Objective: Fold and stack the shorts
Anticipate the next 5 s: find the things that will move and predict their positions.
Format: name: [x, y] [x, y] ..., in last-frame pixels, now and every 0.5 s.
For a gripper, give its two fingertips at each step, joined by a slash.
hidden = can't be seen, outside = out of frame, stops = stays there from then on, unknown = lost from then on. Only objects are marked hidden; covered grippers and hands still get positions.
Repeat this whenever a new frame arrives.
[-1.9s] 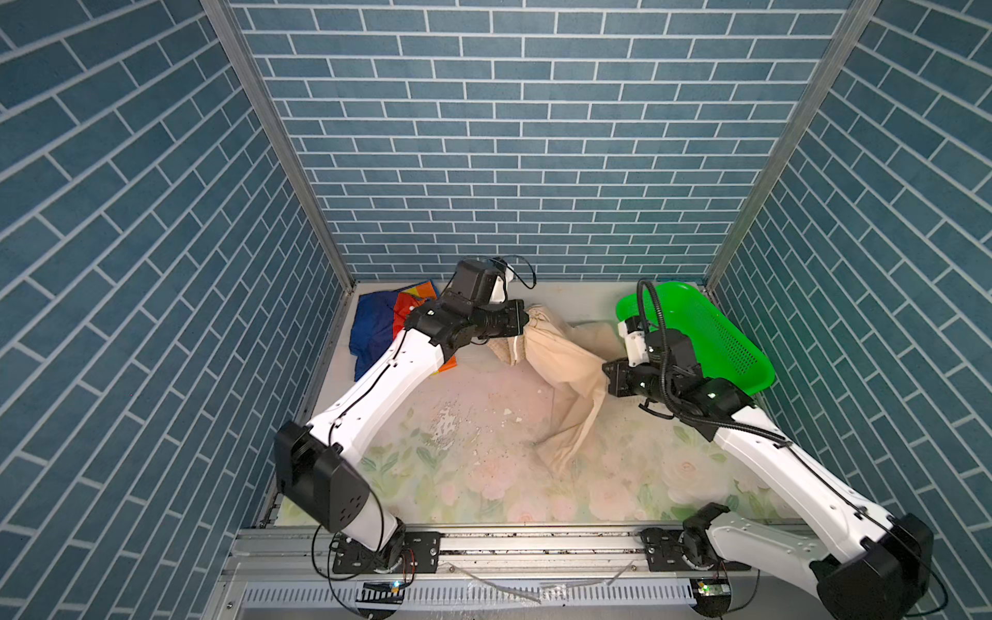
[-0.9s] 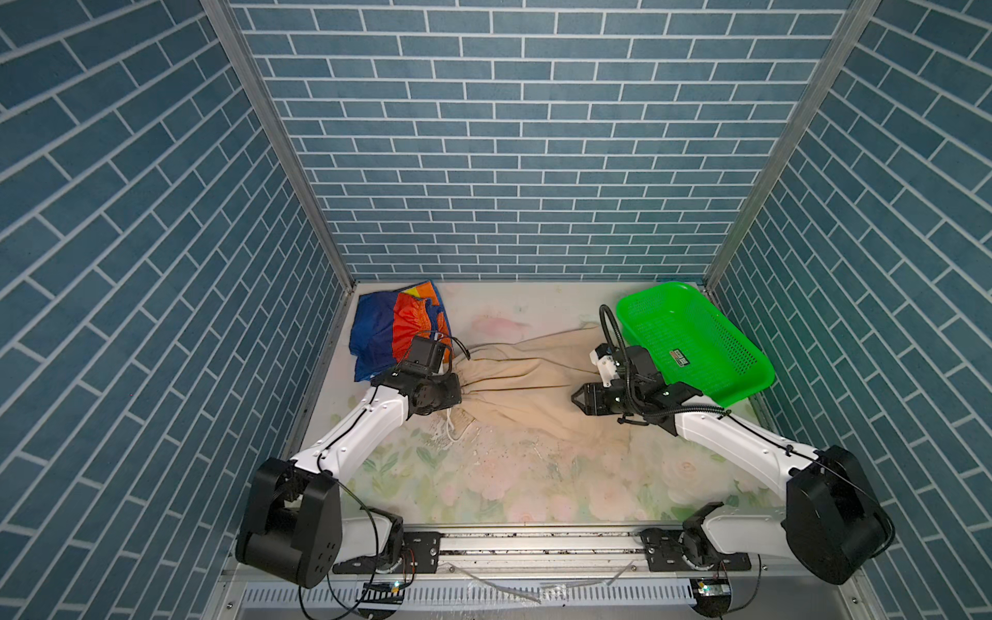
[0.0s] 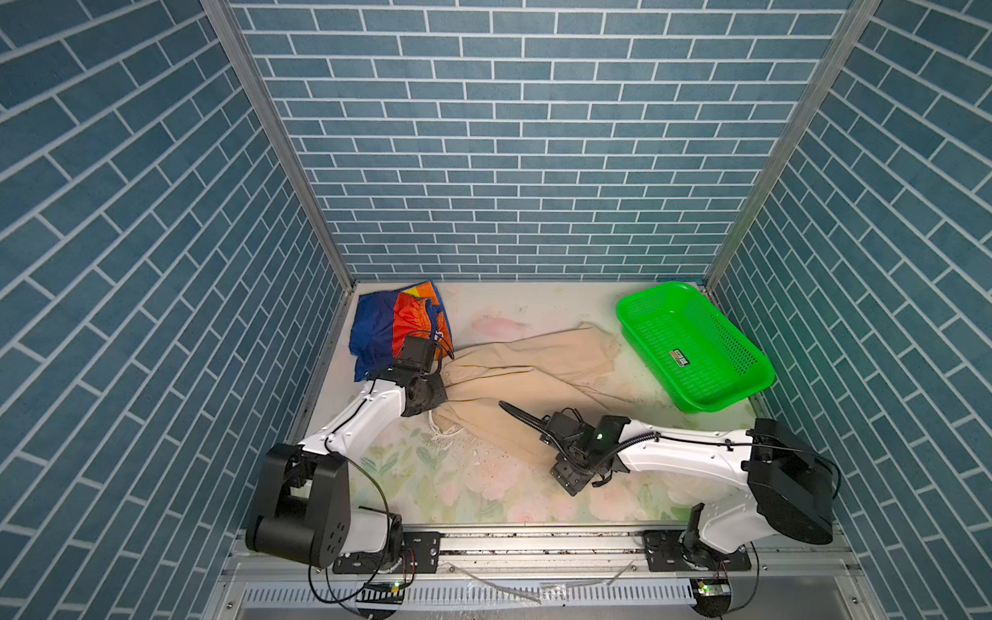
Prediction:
beige shorts: [535, 391] [535, 391] [535, 388] [535, 380] [533, 381] [534, 381] [538, 380] [553, 372] [547, 335] [550, 284] [537, 373]
robot's left gripper: [431, 400]/[432, 399] [419, 413]/[441, 405] [431, 412]/[437, 409] [438, 376]/[441, 375] [437, 402]/[463, 386] [453, 442]/[480, 429] [470, 428]/[471, 427] [459, 351]/[460, 351] [483, 246]/[484, 246] [452, 261]/[453, 261] [454, 416]/[455, 415]
robot's right gripper: [562, 479]/[583, 456] [555, 477]/[571, 459] [560, 466]/[560, 466] [583, 412]/[583, 412] [616, 385]/[616, 385] [618, 387]/[619, 387] [621, 389]/[622, 389] [629, 383]/[630, 383] [614, 243]/[614, 243] [663, 268]/[664, 268] [642, 412]/[642, 412]

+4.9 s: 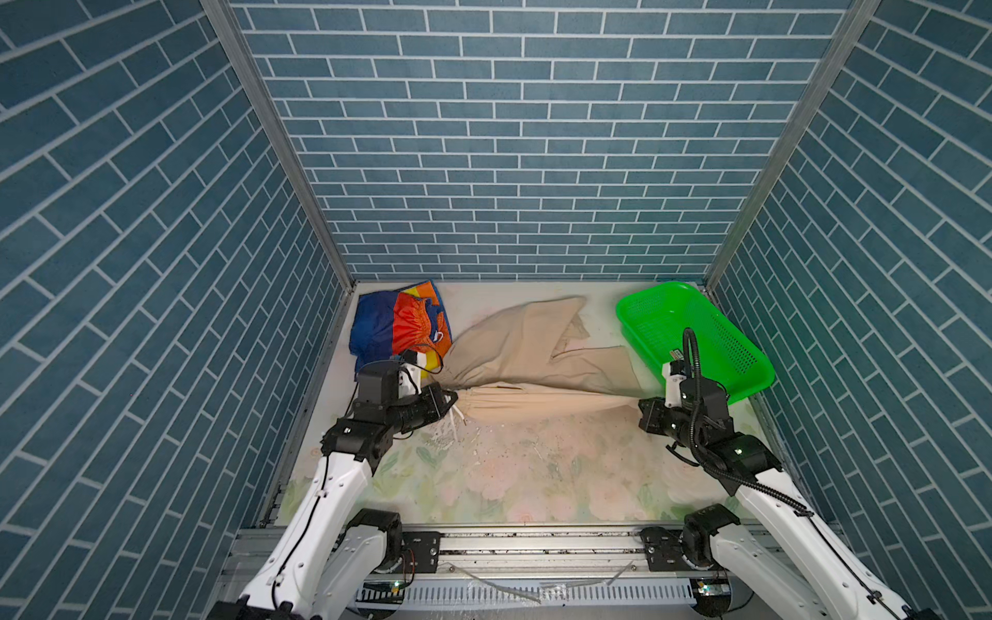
beige shorts: [536, 364] [539, 409] stops
robot's left gripper: [455, 396]/[456, 396] [428, 466]/[444, 452] [413, 403]/[440, 386] [416, 386]/[443, 373] [425, 383]/[444, 373] [433, 374]/[434, 374] [423, 374]/[424, 374] [420, 380]/[425, 377] [436, 376]/[453, 368] [470, 369]/[486, 364] [475, 351]/[487, 348]
robot's right gripper: [642, 403]/[643, 403] [641, 421]/[662, 427] [600, 339]/[621, 342] [575, 326]/[595, 329] [571, 331]/[587, 333] [594, 324]/[594, 324] [621, 334]/[625, 334] [613, 339]/[630, 340] [578, 344]/[579, 344] [581, 346]/[584, 346] [573, 318]/[579, 319]

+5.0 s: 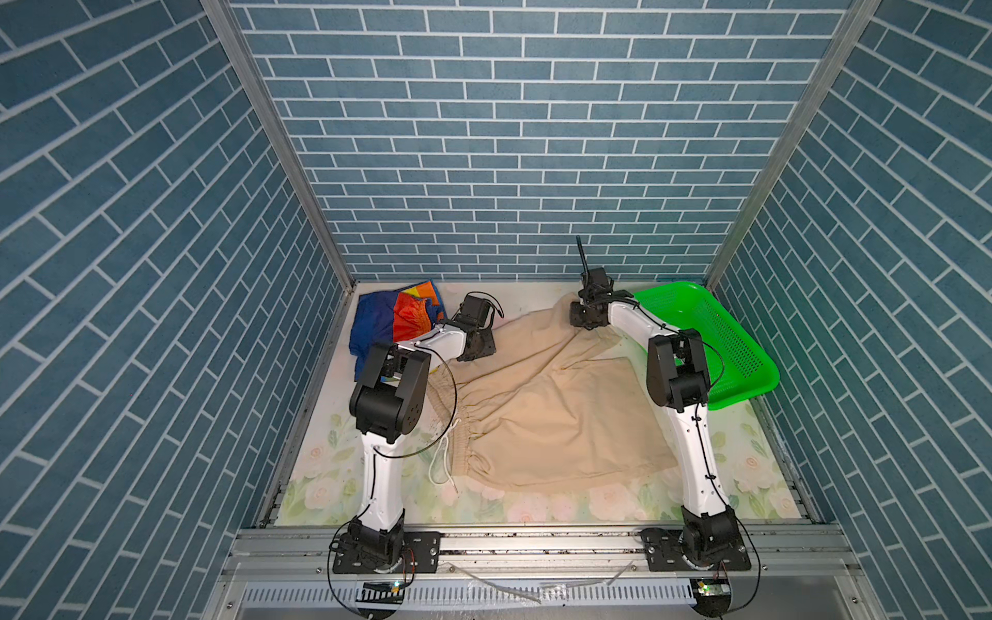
robot's left gripper: [475, 351]/[487, 348] [460, 347]/[476, 344] [490, 318]/[517, 320] [499, 332]/[523, 335] [512, 332]/[514, 332] [494, 330]/[494, 330] stops
robot's right gripper: [573, 318]/[579, 319] [583, 315]/[607, 316] [593, 332]/[617, 338] [594, 340]/[615, 348] [600, 340]/[601, 340] [606, 348]/[606, 348] [589, 320]/[605, 325] [588, 326]/[600, 330] [581, 318]/[594, 322] [603, 330]/[603, 330] [598, 324]/[611, 328]

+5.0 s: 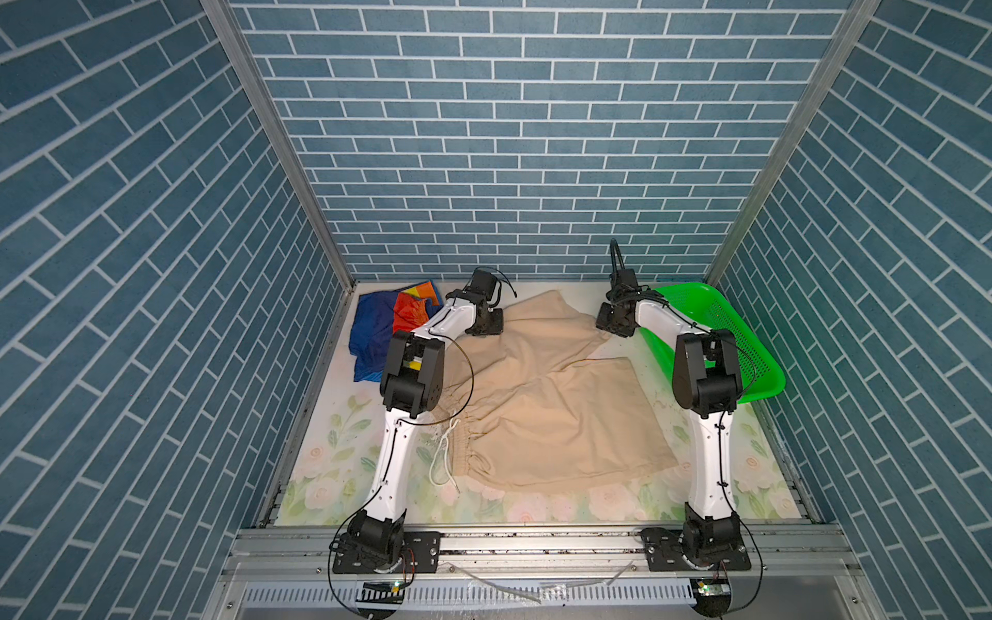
beige shorts: [543, 400] [543, 400] [543, 400] [543, 398] [543, 395] [543, 387] [543, 375] [543, 363] [524, 358] [511, 358] [514, 358]
robot's left gripper: [487, 329]/[498, 329] [452, 335]/[476, 331] [446, 447]/[473, 442] [452, 470]/[475, 465] [467, 465]/[470, 464] [473, 475]/[475, 475] [477, 453]/[479, 452] [463, 411]/[465, 409] [451, 406]/[452, 405] [442, 419]/[447, 413] [412, 412]/[431, 391]
robot's right gripper: [598, 324]/[611, 328] [595, 358]/[621, 362] [628, 445]/[666, 455] [630, 460]/[667, 474] [644, 461]/[645, 462] [658, 447]/[659, 447] [655, 365]/[656, 365] [597, 300]/[597, 300] [552, 293]/[553, 293] [527, 287]/[531, 287] [537, 291]/[554, 294]

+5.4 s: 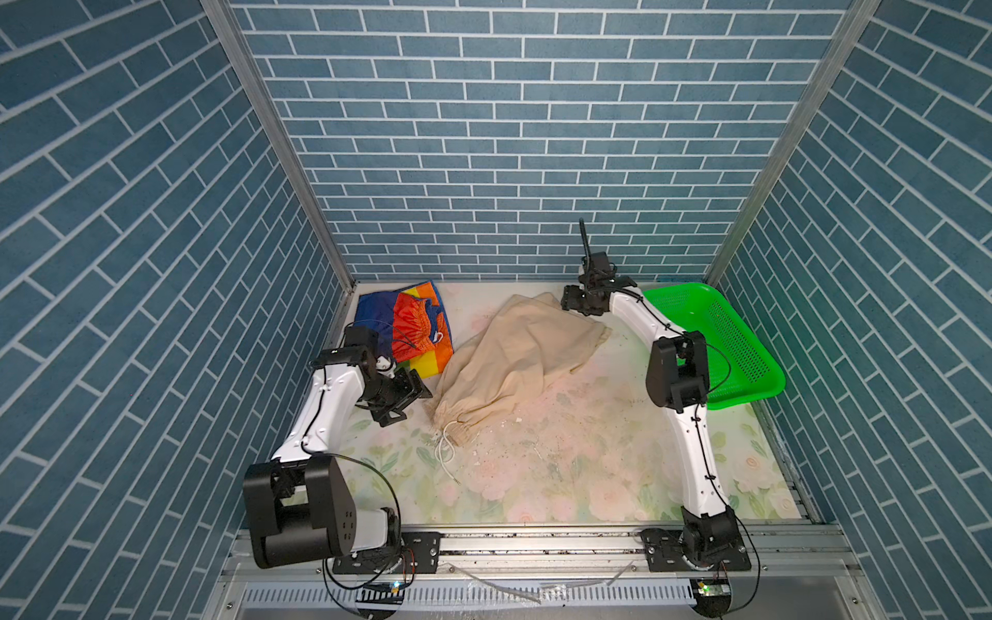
beige shorts: [516, 358] [516, 358] [516, 358] [516, 358] [518, 358] [522, 359] [532, 364] [532, 364] [532, 364] [534, 369] [538, 380]
robot's left gripper: [409, 415]/[432, 395] [420, 396]/[447, 385] [430, 404]/[457, 397] [437, 404]/[465, 401] [436, 405]/[465, 403] [442, 403]/[462, 402] [447, 387]/[462, 386] [433, 411]/[462, 409] [438, 444]/[473, 443] [447, 441]/[471, 440] [452, 448]/[453, 448]
robot's right gripper: [561, 302]/[583, 306] [586, 322]/[605, 325] [602, 338]/[602, 338] [605, 329]/[618, 334] [594, 328]/[603, 331] [613, 345]/[614, 345] [627, 370]/[634, 373] [623, 345]/[645, 353] [611, 358]/[635, 365] [611, 360]/[629, 366] [626, 361]/[626, 361]

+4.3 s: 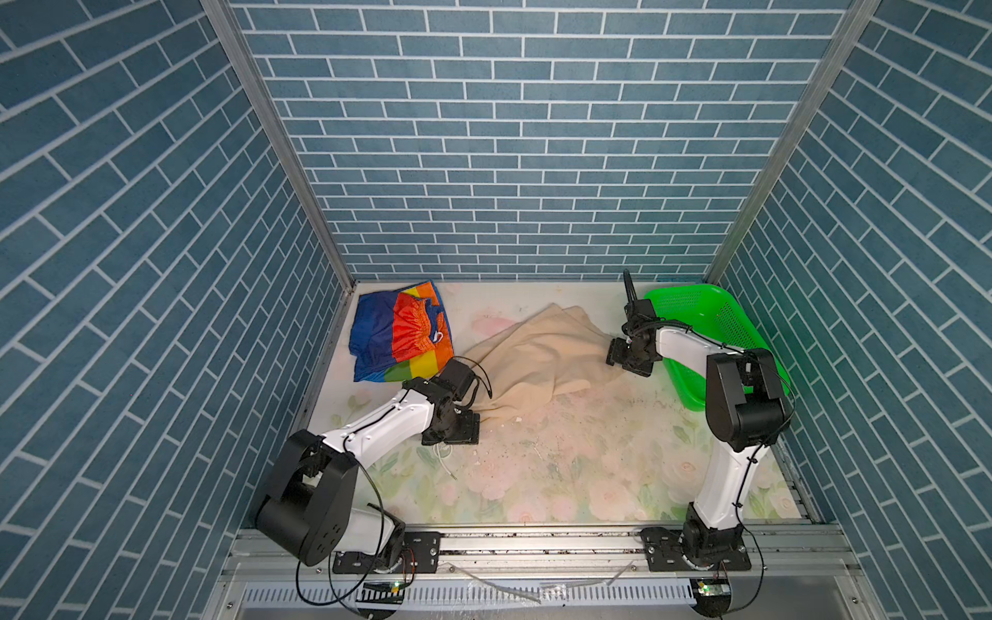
beige shorts: [532, 364] [536, 376] [541, 387] stops
robot's left gripper: [444, 440]/[475, 439] [456, 445]/[458, 445] [449, 472]/[451, 471] [435, 447]/[460, 444] [411, 441]/[447, 430] [425, 433]/[457, 421] [442, 422]/[447, 420] [443, 412]/[451, 409] [424, 412]/[450, 407] [418, 412]/[440, 407] [422, 435]/[449, 422]
robot's right gripper: [609, 361]/[632, 369] [619, 358]/[620, 358] [646, 385]/[646, 386] [634, 370]/[657, 376] [575, 319]/[593, 319] [563, 336]/[573, 336] [582, 326]/[583, 327] [589, 309]/[589, 309] [581, 317]/[590, 319] [562, 292]/[584, 289] [484, 390]/[504, 370]

